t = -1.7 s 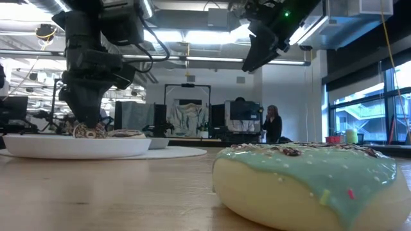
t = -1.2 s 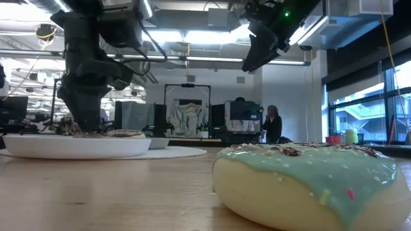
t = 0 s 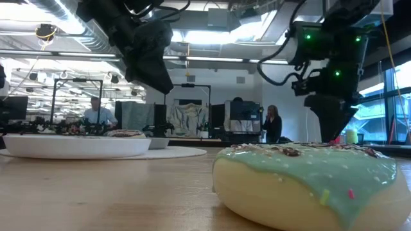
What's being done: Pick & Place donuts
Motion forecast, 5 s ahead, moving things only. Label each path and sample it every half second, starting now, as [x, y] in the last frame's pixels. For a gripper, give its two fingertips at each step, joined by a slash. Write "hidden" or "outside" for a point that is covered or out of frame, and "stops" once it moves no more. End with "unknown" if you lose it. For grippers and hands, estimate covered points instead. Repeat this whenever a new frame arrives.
orange-glazed donut: hidden hidden hidden [308, 138] [272, 102] [237, 66] [214, 43] [211, 40] [211, 41] [198, 56] [160, 84]
robot's left gripper: [168, 92]/[171, 89] [166, 95]/[168, 92] [166, 95]/[168, 92] [168, 94]/[171, 90] [179, 84]/[183, 79] [200, 53]/[206, 44] [205, 43]/[211, 32] [208, 38]/[212, 30] [209, 36]/[210, 34] [201, 52]/[201, 52] [142, 94]/[142, 93]
robot's right gripper: [325, 143]/[331, 140] [322, 144]/[329, 143] [327, 153]/[332, 152] [309, 138]/[309, 138] [235, 78]/[235, 78] [220, 51]/[220, 51] [215, 41]/[215, 42] [213, 38]/[214, 39] [213, 38]/[213, 39] [213, 40]/[216, 45] [231, 73]/[233, 76]

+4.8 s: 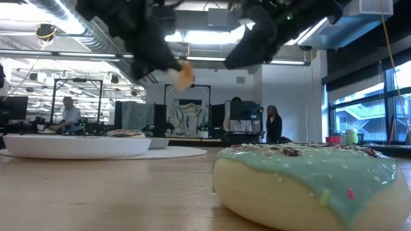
orange-glazed donut: [181, 76] [129, 97] [98, 112] [102, 118] [106, 125] [108, 127] [110, 128] [112, 128] [113, 129] [111, 131] [115, 131]
robot's left gripper: [177, 74]/[177, 73] [108, 106]/[108, 105] [97, 112]/[97, 111] [103, 123]/[103, 123] [106, 126]/[106, 124] [109, 125]/[110, 124] [109, 126]/[110, 124] [110, 127]/[112, 123] [111, 127]/[113, 124] [108, 128]/[110, 124] [117, 124]/[119, 119]
robot's right gripper: [224, 63]/[227, 67] [231, 74]/[234, 77] stops

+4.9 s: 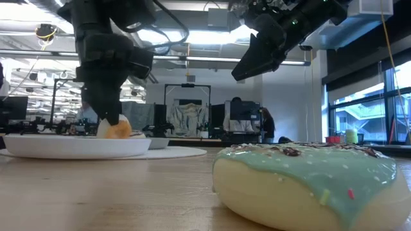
orange-glazed donut: [114, 130] [116, 133] [112, 136] [110, 135] [109, 135] [119, 141] stops
pink-frosted donut: hidden hidden hidden hidden hidden hidden hidden hidden [316, 152] [285, 127] [254, 102]
robot's left gripper: [112, 128]/[114, 124] [112, 135]/[114, 129] [109, 141]/[111, 136] [105, 138]/[108, 133] [102, 140]/[106, 132] [94, 144]/[103, 138] [126, 112]/[131, 102] [154, 92]/[162, 85] stops
robot's right gripper: [233, 75]/[235, 79] [233, 76]/[236, 79] [233, 75]/[236, 79] [233, 75]/[236, 79] [233, 75]/[236, 79] [233, 75]/[236, 79] [236, 78]/[238, 82] [308, 111]/[301, 117] [321, 144]/[311, 147] [317, 157]/[312, 158] [263, 114]/[262, 114]

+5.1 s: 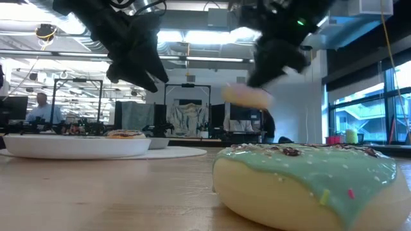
pink-frosted donut: [247, 97] [218, 73] [209, 66] [204, 64] [194, 70] [178, 90] [164, 109] [155, 124] [153, 128] stops
robot's left gripper: [157, 90]/[167, 81] [179, 69]/[189, 53] [184, 61]/[193, 46] [184, 60]/[192, 48] [187, 56]/[189, 53] [175, 72]/[176, 72] [159, 98]/[159, 97] [151, 114]/[152, 114] [149, 120]/[151, 120] [148, 121]/[152, 120] [150, 116]/[158, 115]
robot's right gripper: [245, 95]/[245, 95] [217, 68]/[218, 68] [204, 59]/[205, 59] [202, 58]/[203, 58] [202, 58]/[203, 58] [222, 28]/[226, 27] [236, 43]/[240, 42] [239, 50]/[243, 48] stops

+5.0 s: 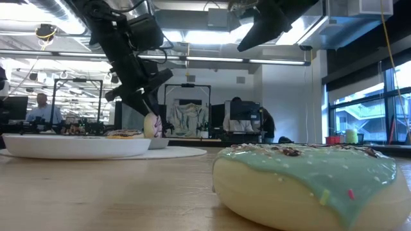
chocolate-glazed donut: hidden hidden hidden hidden hidden hidden hidden hidden hidden [317, 142] [267, 117]
robot's left gripper: [150, 116]/[158, 115] [143, 119]/[150, 118] [135, 122]/[142, 122] [134, 122]/[143, 121] [134, 118]/[146, 118] [152, 103]/[164, 103] [184, 86]/[189, 81] [186, 79]/[192, 73] [186, 79]/[191, 72] [187, 78]/[192, 72] [187, 74]/[197, 67]
robot's right gripper: [239, 50]/[243, 49] [242, 54]/[246, 52] [242, 53]/[245, 52] [242, 53]/[245, 52] [242, 54]/[246, 52] [295, 85]/[298, 81] [316, 110]/[320, 107] [328, 137]/[335, 135] [334, 151]/[341, 149] [336, 150]/[337, 149] [269, 119]/[269, 119]

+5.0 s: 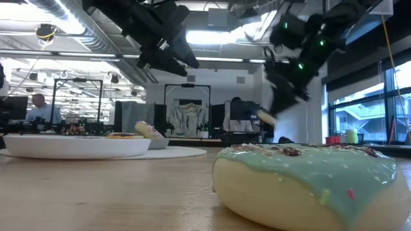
chocolate-glazed donut: [267, 117] [229, 56] [223, 40] [222, 40] [222, 40] [200, 58] [179, 75] [118, 103] [101, 113] [90, 124] [92, 133]
robot's left gripper: [187, 74]/[197, 67] [197, 59]/[207, 50] [214, 44]/[224, 35] [214, 43]/[223, 37] [216, 41]/[221, 38] [218, 40]/[218, 40] [201, 58]/[201, 58] [112, 95]/[112, 95] [83, 113]/[83, 113] [87, 113]/[87, 113] [84, 126]/[84, 126]
robot's right gripper: [269, 119]/[269, 119] [230, 58]/[230, 58] [224, 39]/[224, 40] [222, 40]/[223, 40] [222, 40]/[223, 40] [221, 40]/[222, 40] [223, 28]/[228, 34] [231, 39]/[236, 45] [234, 49]/[239, 54] stops

